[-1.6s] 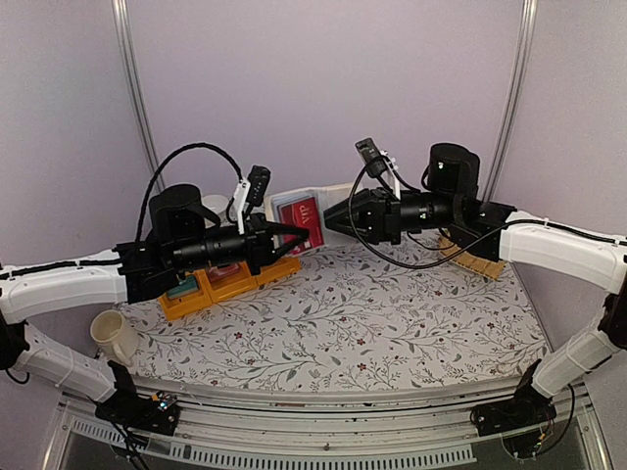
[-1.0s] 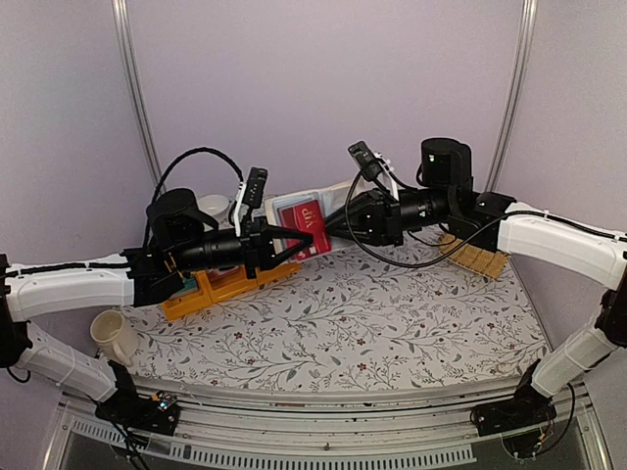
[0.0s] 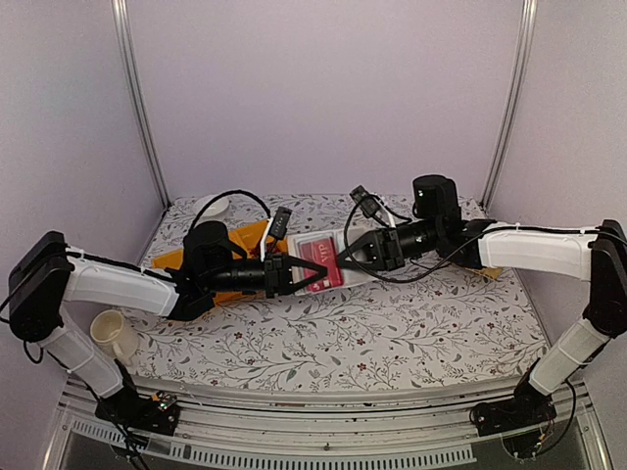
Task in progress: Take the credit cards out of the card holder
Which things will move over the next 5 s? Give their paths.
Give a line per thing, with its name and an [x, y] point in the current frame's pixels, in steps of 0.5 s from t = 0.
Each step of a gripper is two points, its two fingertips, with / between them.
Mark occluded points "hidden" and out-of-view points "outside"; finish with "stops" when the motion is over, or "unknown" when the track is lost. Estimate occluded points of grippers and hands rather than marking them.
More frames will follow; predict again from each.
white card holder: [331, 260] [342, 282] [348, 285] [348, 278] stops
red VIP card: [320, 264] [329, 285] [335, 289] [338, 283] [339, 278] [343, 280] [346, 281] [346, 281] [346, 281] [347, 281] [355, 277]
robot's left gripper: [325, 269]/[326, 270] [340, 307]/[340, 307] [342, 291]/[342, 292] [345, 289]/[344, 290] stops
robot's right gripper: [337, 264]/[336, 263] [350, 301]/[350, 301] [353, 284]/[353, 284] [355, 284]/[355, 283] [353, 278]/[353, 278] [360, 278]/[360, 277] [369, 275]/[368, 275] [369, 279]/[367, 277] [365, 282]/[364, 280] [363, 282]/[363, 282] [369, 279]/[369, 279]

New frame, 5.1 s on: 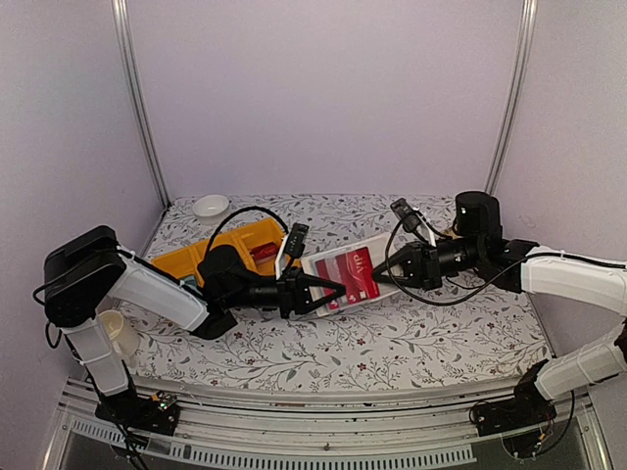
white card holder: [351, 274] [351, 273] [352, 273] [352, 274] [340, 261] [262, 213] [182, 183] [168, 196] [168, 200] [168, 204] [169, 206]
red VIP card: [357, 276] [363, 271] [366, 269] [366, 271] [376, 253] [363, 209] [311, 194] [262, 217] [258, 228] [255, 237] [257, 239]
red VIP card: [337, 282] [337, 280] [337, 279] [338, 280] [326, 269] [250, 226] [173, 200] [159, 212] [159, 215] [160, 218] [162, 220]
robot's left gripper: [345, 287]/[344, 290] [343, 286]/[343, 288] [345, 285]/[345, 286] [345, 286]/[345, 287] [329, 270]/[329, 272] [266, 224]/[268, 225] [182, 200]/[185, 199] [168, 214]/[171, 213] [168, 220]/[172, 218] stops
robot's right gripper: [374, 275]/[373, 274] [385, 264]/[385, 264] [379, 267]/[379, 266] [375, 269]/[375, 268] [385, 246]/[384, 246] [390, 199]/[391, 199] [302, 188]/[302, 189] [265, 211]/[265, 212] [263, 234]/[264, 235] stops

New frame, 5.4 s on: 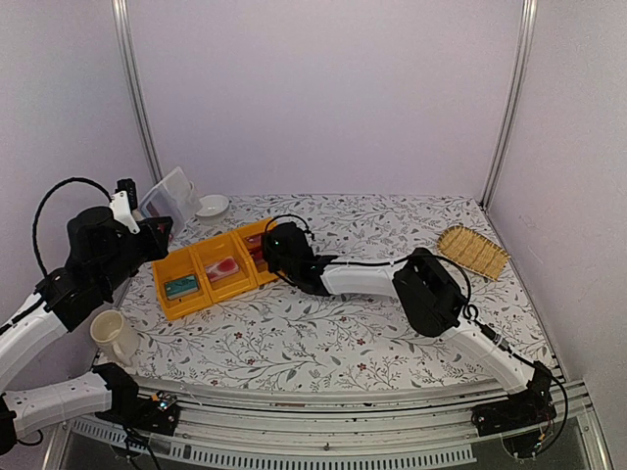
white card holder: [169, 206] [169, 206] [167, 204] [167, 204] [167, 203] [188, 202] [215, 200] [239, 198] [243, 200] [250, 199] [281, 182]
red VIP card: [257, 241] [262, 250] [265, 254] stops
red VIP card: [162, 220] [162, 220] [159, 219] [159, 218] [159, 218] [175, 216] [199, 212] [223, 209] [228, 211] [235, 208] [266, 188]
robot's left gripper: [166, 221]/[170, 220] [165, 221]/[169, 220] [164, 220]/[167, 219] [163, 220]/[166, 219] [163, 219]/[167, 218] [182, 210]/[185, 210] [208, 214]/[208, 216] [236, 210]/[237, 212] [239, 212]/[240, 214] [242, 217]/[242, 219] [244, 215]/[247, 231]
robot's right gripper: [266, 235]/[266, 237] [265, 231]/[266, 241] [264, 235]/[265, 249] [263, 218]/[267, 252] [262, 215]/[267, 249] [280, 127]/[299, 153] [339, 98]/[364, 78] [270, 169]/[301, 137] [251, 198]/[261, 182] [268, 195]/[269, 194] [312, 171]/[313, 170]

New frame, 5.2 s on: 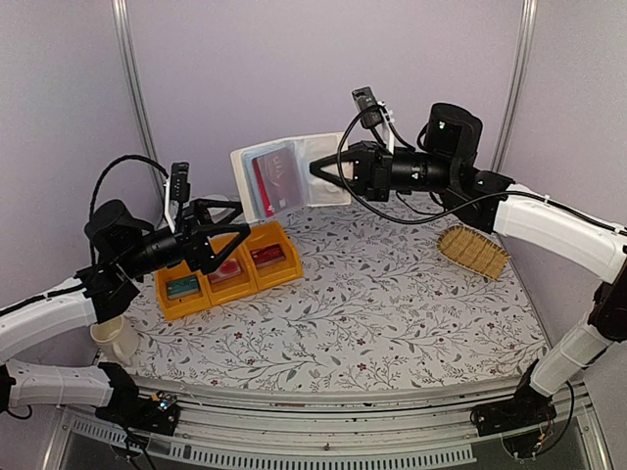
white card holder: [292, 176] [288, 181] [287, 183] [288, 184] [287, 191] [288, 200] [275, 205] [273, 204] [271, 209] [269, 208] [259, 206]
red VIP card: [277, 181] [270, 186] [271, 188] [272, 188] [266, 194] [261, 204] [250, 217] [250, 216] [251, 218] [253, 218] [255, 215]
robot's left gripper: [243, 206]/[249, 228] [255, 197]/[259, 223] [255, 201]/[256, 206] [256, 199]/[257, 200] [254, 193]/[258, 201] [260, 194]/[266, 214] [265, 204]/[265, 223] [260, 209]/[261, 211] [258, 215]/[260, 216] [260, 214]/[263, 216] [256, 212]/[258, 214]
robot's right gripper: [311, 167]/[311, 167] [306, 175]/[306, 175] [306, 177]/[306, 176] [303, 181]/[303, 181] [296, 196]/[296, 195] [295, 203]/[294, 202] [293, 206]/[292, 205] [298, 199]/[297, 190] [270, 202]/[299, 173] [252, 196]/[276, 178] [269, 211]/[291, 194]

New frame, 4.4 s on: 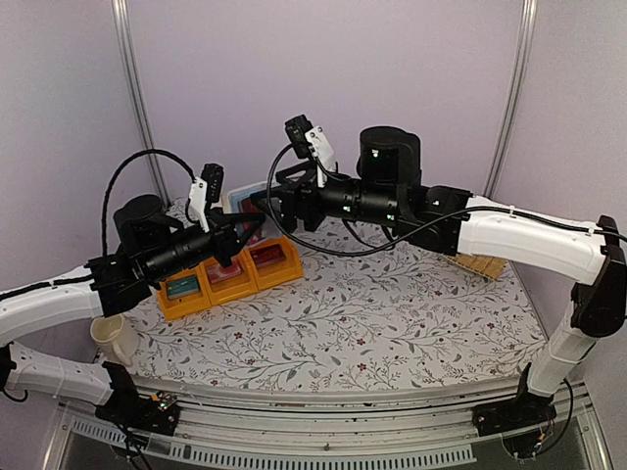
white card holder: [271, 209] [260, 206] [263, 207] [273, 218] [276, 221] [276, 221] [276, 221] [276, 221] [279, 228] [295, 263] [297, 262]
red VIP card: [253, 218] [255, 216] [257, 211] [262, 223] [265, 228] [267, 229] [267, 229] [267, 229] [271, 235] [288, 265] [304, 256]
robot's left gripper: [260, 214]/[262, 215] [258, 213]/[260, 215] [257, 208]/[260, 209] [265, 221]/[267, 222] [270, 227]/[271, 229] [271, 228]/[271, 230] [272, 227]/[272, 229] [272, 228]/[272, 231] [271, 227]/[272, 229] [289, 265]/[290, 265] [287, 266]/[287, 266]
robot's right gripper: [253, 197]/[278, 177] [261, 204]/[284, 188] [318, 196]/[337, 184] [284, 227]/[282, 220] [287, 230]/[285, 224] [295, 216]/[294, 209] [290, 226]/[288, 220] [285, 235]/[283, 230] [284, 230]/[284, 229] [303, 263]/[303, 263] [318, 250]/[318, 250]

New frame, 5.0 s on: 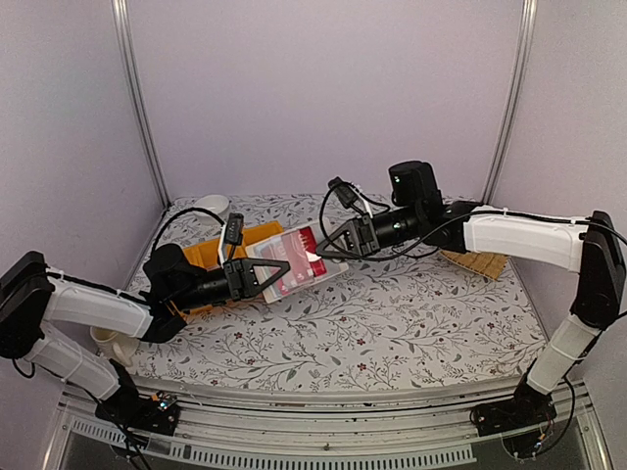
white card holder: [297, 261] [297, 260] [299, 263] [288, 255] [230, 215] [162, 195] [150, 204] [152, 207] [154, 208] stops
red VIP card: [305, 256] [309, 253] [310, 258] [317, 249] [337, 215] [271, 224] [256, 236] [257, 238] [262, 249] [266, 254] [266, 255]
robot's left gripper: [287, 266]/[287, 266] [288, 264]/[288, 265] [288, 267]/[289, 267] [282, 264]/[283, 264] [222, 209]/[224, 209] [162, 208]/[165, 206] [152, 214]/[155, 212] stops
robot's right gripper: [318, 250]/[318, 250] [320, 250]/[320, 250] [313, 255]/[313, 255] [327, 244]/[327, 244] [350, 211]/[350, 211] [270, 228]/[270, 229] [262, 234]/[262, 234] [266, 236]/[266, 236] [268, 242]/[268, 243] [267, 238]/[269, 248] [265, 230]/[267, 254]

